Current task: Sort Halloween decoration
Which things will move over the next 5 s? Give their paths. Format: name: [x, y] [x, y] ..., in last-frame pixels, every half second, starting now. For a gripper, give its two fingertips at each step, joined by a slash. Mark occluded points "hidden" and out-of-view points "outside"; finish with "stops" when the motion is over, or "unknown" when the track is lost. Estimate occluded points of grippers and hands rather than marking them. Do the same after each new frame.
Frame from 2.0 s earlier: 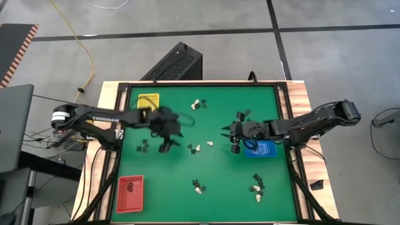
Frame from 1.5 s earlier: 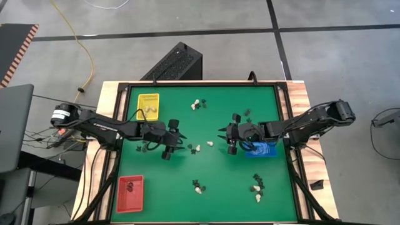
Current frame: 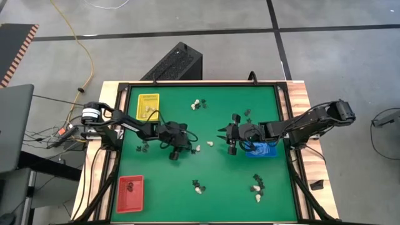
small dark pumpkin: [189, 146] hidden hidden hidden hidden [138, 182] stops
robot's left gripper: [192, 145]/[191, 149] [191, 147]/[190, 150] [165, 166]/[164, 168] [134, 188]/[134, 190] [131, 184]/[131, 189] [139, 158]/[140, 163] [140, 147]/[140, 153] [139, 148]/[140, 153] [139, 149]/[140, 154] [139, 151]/[139, 151] [170, 151]/[170, 151]

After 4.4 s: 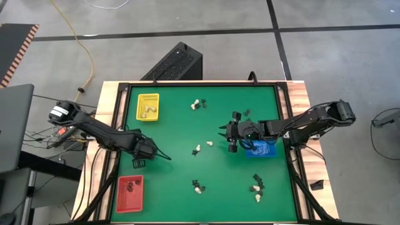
small black bat: hidden hidden [206, 148] [246, 151] hidden hidden hidden [249, 151] stops
robot's left gripper: [140, 151]/[140, 152] [156, 151]/[156, 151] [208, 148]/[208, 148] [249, 151]/[249, 151] [259, 147]/[259, 149] [225, 133]/[223, 139] [192, 123]/[192, 127] [177, 123]/[177, 127] [177, 128]/[177, 132] stops
robot's right gripper: [218, 133]/[219, 128] [221, 136]/[222, 131] [234, 127]/[236, 121] [241, 126]/[243, 121] [249, 125]/[250, 120] [249, 126]/[250, 120] [243, 157]/[244, 153] [246, 185]/[250, 182] [256, 189]/[261, 185] [256, 192]/[261, 187] [254, 192]/[258, 188]

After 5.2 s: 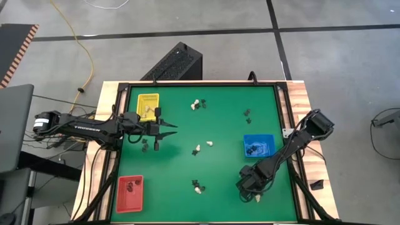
robot's left gripper: [177, 128]/[177, 132] [177, 127]/[177, 132] [167, 108]/[169, 112] [152, 100]/[154, 103] [152, 100]/[154, 103] [152, 100]/[154, 103] [155, 104]/[157, 107] [155, 104]/[157, 107] [155, 104]/[157, 107] [156, 110]/[158, 114] [156, 111]/[158, 115]
robot's right gripper: [254, 192]/[257, 189] [252, 187]/[255, 184] [222, 154]/[224, 150] [174, 121]/[175, 117] [152, 108]/[153, 105] [151, 108]/[153, 102] [190, 102]/[193, 96] [202, 107]/[206, 102] [203, 109]/[207, 104] [202, 110]/[204, 108] [182, 132]/[183, 129]

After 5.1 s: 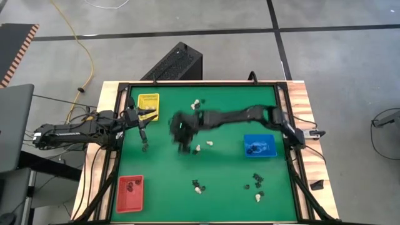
small dark pumpkin: hidden [140, 178] [140, 179] [140, 180] [147, 188] [155, 196] [159, 201] [159, 201] hidden hidden hidden
robot's left gripper: [156, 111]/[158, 115] [157, 111]/[158, 115] [157, 112]/[158, 116] [157, 112]/[158, 116] [157, 112]/[158, 116] [157, 113]/[158, 117] [160, 132]/[159, 136] [162, 188]/[160, 192] [164, 195]/[162, 200] [164, 200]/[159, 209] [162, 198]/[157, 206]
robot's right gripper: [173, 146]/[173, 142] [145, 177]/[144, 173] [140, 180]/[139, 177] [140, 182]/[139, 178] [140, 183]/[138, 177] [143, 183]/[141, 175] [188, 178]/[185, 169] [216, 170]/[217, 160] [219, 185]/[220, 174] [218, 184]/[219, 174] [216, 181]/[217, 171]

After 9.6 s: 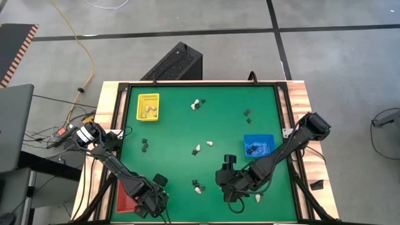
robot's left gripper: [159, 197]/[156, 202] [159, 197]/[156, 203] [160, 199]/[157, 204] [160, 201]/[156, 206] [161, 201]/[157, 206] [160, 201]/[156, 206] [160, 198]/[158, 200] [142, 189]/[142, 191] [136, 188]/[135, 190] [137, 185]/[137, 190] [175, 158]/[174, 165]
robot's right gripper: [217, 183]/[218, 173] [217, 183]/[218, 173] [217, 183]/[218, 173] [217, 183]/[218, 173] [217, 183]/[218, 173] [217, 183]/[218, 173] [217, 184]/[217, 173] [216, 184]/[217, 174] [216, 184]/[217, 173] [213, 174]/[212, 164] [205, 132]/[205, 124]

